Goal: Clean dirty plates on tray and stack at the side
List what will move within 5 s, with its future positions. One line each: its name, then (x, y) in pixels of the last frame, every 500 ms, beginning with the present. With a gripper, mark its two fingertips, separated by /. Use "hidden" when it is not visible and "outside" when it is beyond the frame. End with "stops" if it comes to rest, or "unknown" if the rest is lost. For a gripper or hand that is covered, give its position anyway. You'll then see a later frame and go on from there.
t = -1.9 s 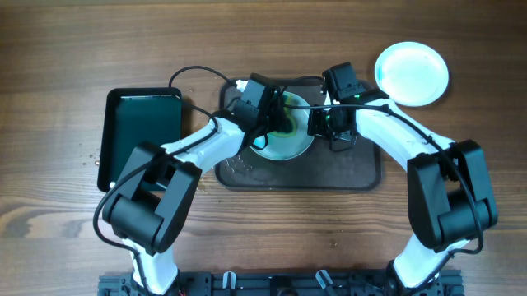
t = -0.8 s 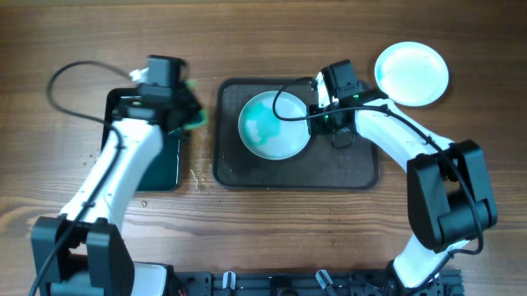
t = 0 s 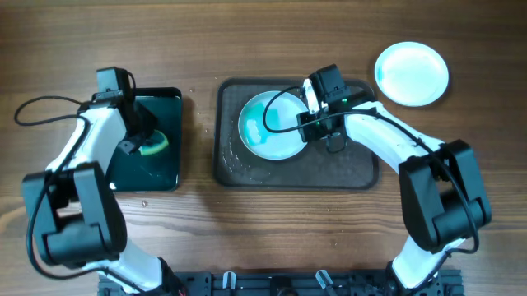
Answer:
white plate with teal smear: (274, 125) (274, 125) (278, 130) (292, 95) (335, 80) (398, 59) (415, 63) (411, 73) stops
left gripper: (153, 128)/(147, 142) (154, 97)/(137, 132) stops
right gripper: (298, 124)/(304, 127) (298, 123)/(304, 127) (301, 118)/(307, 122) (302, 99)/(309, 96) (340, 83)/(347, 79) (416, 77)/(421, 79) (436, 77)/(441, 81) (445, 83)/(459, 76) (441, 101)/(465, 82) (426, 118)/(454, 94) (393, 122)/(435, 120)

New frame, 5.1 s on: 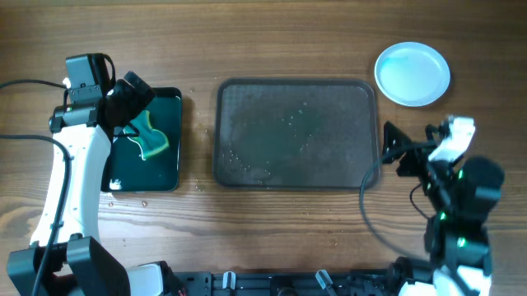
left gripper: (154, 95)/(133, 132) (154, 95)/(133, 132) (154, 95)/(133, 132) (154, 95)/(133, 132) (156, 96)/(135, 133) (157, 109)/(147, 144) (128, 158)/(175, 159) (128, 153)/(178, 153) (135, 150)/(184, 150) (144, 155)/(191, 155) (147, 157)/(194, 157)
right gripper: (387, 123)/(431, 126) (367, 154)/(412, 145) (371, 152)/(419, 147) stops

